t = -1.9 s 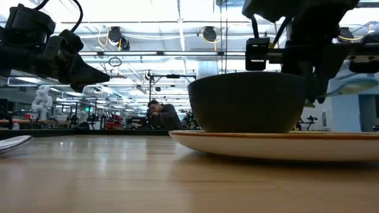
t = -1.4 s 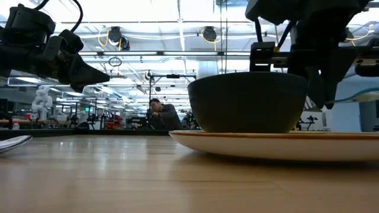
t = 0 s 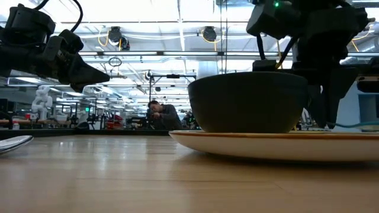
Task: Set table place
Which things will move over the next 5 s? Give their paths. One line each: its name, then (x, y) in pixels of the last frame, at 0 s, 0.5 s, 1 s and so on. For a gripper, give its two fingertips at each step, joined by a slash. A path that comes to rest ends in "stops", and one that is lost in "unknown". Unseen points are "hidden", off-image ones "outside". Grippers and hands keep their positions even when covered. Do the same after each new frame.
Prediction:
robot's right gripper: (325, 135)/(324, 135) (326, 146)/(326, 146) (329, 147)/(328, 147) (329, 147)/(328, 147) (330, 147)/(326, 147) (332, 147)/(322, 147) (328, 144)/(319, 143) (333, 94)/(332, 94) (339, 91)/(339, 91) (324, 78)/(324, 78) (299, 17)/(299, 17)

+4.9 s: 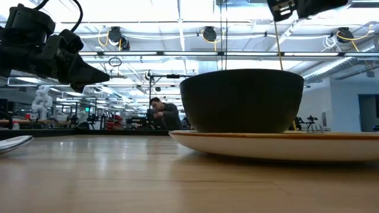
robot's left gripper: (110, 78)/(110, 77) (110, 78)/(110, 77) (110, 78)/(110, 77) (110, 78)/(109, 77) (110, 78)/(109, 78) (109, 81)/(109, 80) (103, 51)/(101, 49) outside outside outside outside
robot's right gripper: (303, 24)/(303, 24) (289, 25)/(289, 25) (285, 30)/(285, 30) (300, 37)/(300, 37) (297, 52)/(297, 52) (296, 65)/(296, 65) (296, 65)/(296, 65) (296, 67)/(296, 67) (297, 68)/(297, 68) stops

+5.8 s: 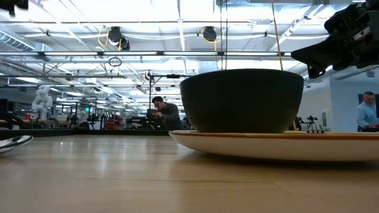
teal-handled spoon: (13, 144) (13, 144) (13, 144) (13, 144) (13, 144) (13, 144) (20, 149) (53, 113) (92, 66) (131, 20) (155, 26)
robot's left gripper: outside outside outside outside outside outside outside outside (102, 40)/(101, 36) (146, 4)/(145, 2) (165, 31)/(164, 28)

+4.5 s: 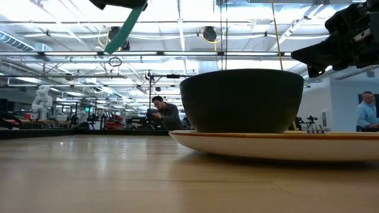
teal-handled spoon: (131, 20) (155, 26) (152, 19) (154, 26) (165, 22) (173, 20) (174, 30) (191, 39) (189, 53) (181, 67) (180, 87)
robot's left gripper: (146, 4)/(145, 2) (165, 31)/(164, 28) (154, 14)/(154, 11) (150, 36)/(149, 33) (172, 23)/(171, 19) (170, 24)/(169, 21) (162, 40)/(161, 36) (178, 49)/(177, 45) (172, 61)/(170, 57) (166, 65)/(164, 62) (165, 91)/(163, 90)

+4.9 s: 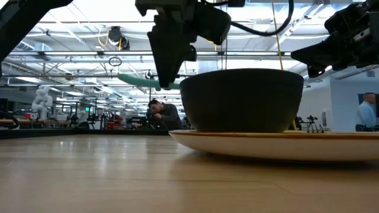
black bowl: (242, 102) (241, 102) (241, 102) (240, 102) (238, 102) (237, 102) stops
teal-handled spoon: (179, 86) (184, 89) (199, 78) (203, 64) (213, 84) (214, 85) (217, 86) (217, 86) (210, 86) (206, 91) (203, 95)
robot's left gripper: (165, 89)/(163, 87) (168, 91)/(166, 91) (179, 81)/(176, 82) (188, 62)/(184, 65) (194, 80)/(189, 82) (198, 77)/(193, 79) (204, 77)/(200, 79) (203, 77)/(199, 79) (195, 82)/(190, 84) (191, 84)/(187, 86) (184, 88)/(179, 90)

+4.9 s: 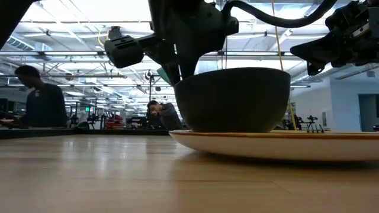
teal-handled spoon: (203, 95) (205, 95) (205, 96) (206, 98) (208, 98) stops
robot's left gripper: (184, 88)/(179, 90) (187, 85)/(182, 87) (190, 90)/(185, 92) (191, 90)/(183, 93) (193, 87)/(184, 91) (194, 87)/(184, 91) (194, 86)/(183, 92) (195, 83)/(171, 96) (196, 82)/(171, 96) (191, 39)/(168, 50) (160, 7)/(154, 4)

